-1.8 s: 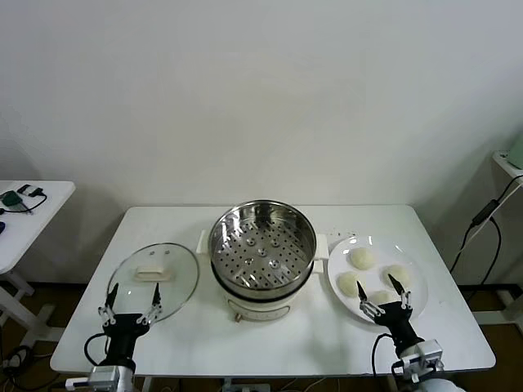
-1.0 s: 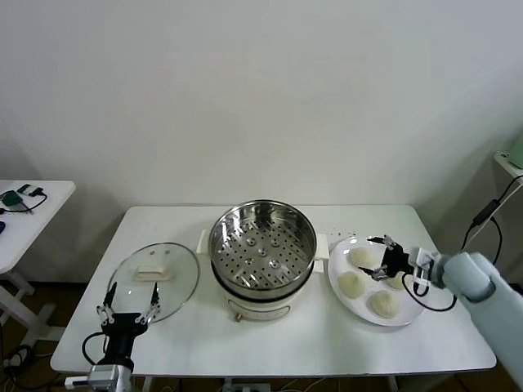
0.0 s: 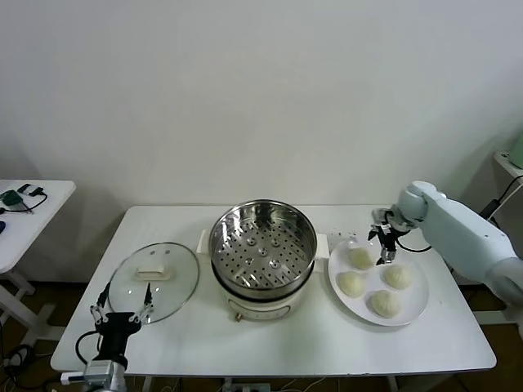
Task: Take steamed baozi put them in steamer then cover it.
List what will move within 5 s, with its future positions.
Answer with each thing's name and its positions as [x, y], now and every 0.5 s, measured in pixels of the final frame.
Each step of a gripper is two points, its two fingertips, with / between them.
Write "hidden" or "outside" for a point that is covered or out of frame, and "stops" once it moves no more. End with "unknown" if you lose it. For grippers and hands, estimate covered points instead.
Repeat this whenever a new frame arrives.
white baozi: [362, 258] [362, 258] [361, 247] [356, 226] [321, 186] [274, 195] [261, 223] [261, 229] stops
robot's left gripper: [109, 282]/[148, 282] [104, 286]/[144, 286] [102, 288]/[142, 288] [99, 291]/[140, 290] [101, 294]/[142, 292] [98, 295]/[140, 295] [99, 295]/[141, 295] [99, 297]/[140, 297] stops
robot's right gripper: [369, 244]/[376, 269] [364, 250]/[371, 272] [363, 246]/[370, 266] [349, 202]/[363, 220] [294, 170]/[318, 181] [252, 206]/[278, 208] [250, 229]/[275, 228] [250, 229]/[279, 228] [260, 207]/[291, 213] [327, 201]/[346, 227] [363, 250]/[374, 278]

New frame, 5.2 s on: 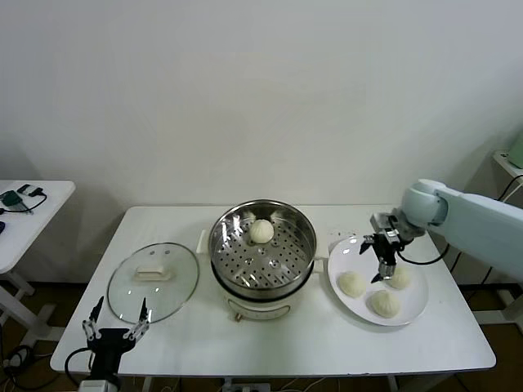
white baozi: [351, 283] [351, 283] [351, 283] [340, 264] [321, 232] [301, 199] [253, 215] [244, 249] [241, 257] stops
robot's right gripper: [363, 263]/[372, 292] [354, 271]/[362, 298] [351, 272]/[358, 299] [352, 271]/[357, 294] [353, 225]/[359, 248] [295, 186]/[299, 210] [249, 216]/[254, 240] [243, 242]/[248, 266] [240, 242]/[246, 270] [265, 218]/[273, 247] [333, 226]/[344, 257]

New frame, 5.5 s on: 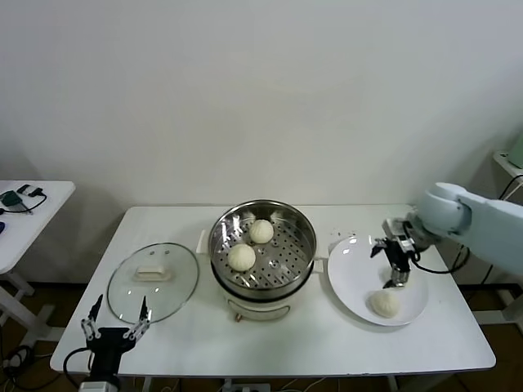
white baozi: [384, 303] [384, 303] [384, 303] [383, 298] [372, 279] [336, 272] [299, 265] [271, 262] [273, 273] stops
robot's right gripper: [380, 265]/[391, 296] [392, 284]/[402, 315] [384, 289]/[394, 318] [382, 290]/[391, 314] [370, 249]/[383, 270] [321, 195]/[343, 210] [266, 231]/[293, 234] [260, 268]/[287, 265] [256, 274]/[289, 269] [263, 240]/[296, 243] [315, 203]/[337, 228]

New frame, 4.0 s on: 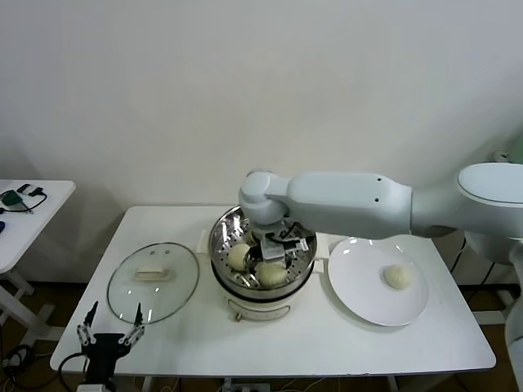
white baozi: [397, 276] [397, 276] [397, 276] [397, 276] [397, 276] [397, 276] [397, 276] [372, 258] [341, 234] [310, 211] [287, 224]
robot's left gripper: [98, 300]/[139, 302] [99, 300]/[141, 302] [104, 295]/[145, 297] [108, 293]/[149, 296] [108, 297]/[149, 299] [106, 297]/[147, 299] [106, 298]/[146, 299] [105, 297]/[146, 298] [110, 295]/[152, 297] [115, 294]/[156, 297] [113, 291]/[154, 293]
robot's right gripper: [256, 274]/[289, 269] [263, 240]/[296, 243] [315, 203]/[337, 228] [376, 232]/[387, 261] [399, 256]/[406, 284] [400, 262]/[406, 289] [398, 265]/[403, 291] [398, 264]/[402, 286] [367, 219]/[370, 241] [312, 198]/[316, 220] [288, 219]/[292, 241]

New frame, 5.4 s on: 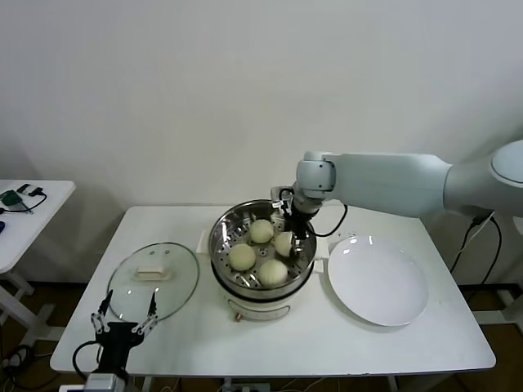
robot's left gripper: [112, 289]/[154, 291] [113, 287]/[154, 289] [112, 286]/[153, 289] [109, 281]/[151, 285] [110, 272]/[152, 279] [115, 272]/[142, 291] [143, 269]/[152, 289] [145, 257]/[150, 276] [146, 248]/[151, 267] [149, 245]/[154, 259] [154, 252]/[155, 256]
robot's right gripper: [289, 235]/[294, 257] [292, 233]/[297, 259] [290, 220]/[295, 249] [291, 197]/[289, 227] [318, 180]/[300, 205] [355, 203]/[329, 218] [385, 242]/[357, 250] [395, 257]/[367, 265] [397, 262]/[368, 271] [394, 269]/[366, 279] [393, 272]/[365, 281]

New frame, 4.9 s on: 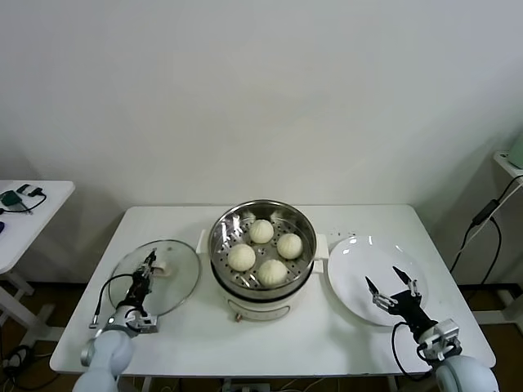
glass lid with white handle: [154, 278] [137, 271] [125, 262] [149, 244] [207, 238] [248, 238] [263, 240] stops
robot's left gripper: [153, 251]/[155, 256] [145, 250]/[145, 252] [120, 232]/[121, 234] [146, 211]/[147, 213] [205, 205]/[206, 207] [248, 204]/[249, 206] [260, 207]/[261, 210] [261, 212]/[261, 214] [259, 213]/[259, 215] [255, 211]/[256, 224] [237, 212]/[245, 237]
robot's right gripper: [393, 272]/[365, 282] [394, 269]/[367, 279] [393, 264]/[366, 274] [390, 258]/[363, 269] [387, 256]/[360, 267] [392, 257]/[365, 267] [397, 258]/[370, 268] [398, 259]/[371, 269] [398, 259]/[371, 269] [398, 258]/[371, 268] [396, 256]/[369, 265]

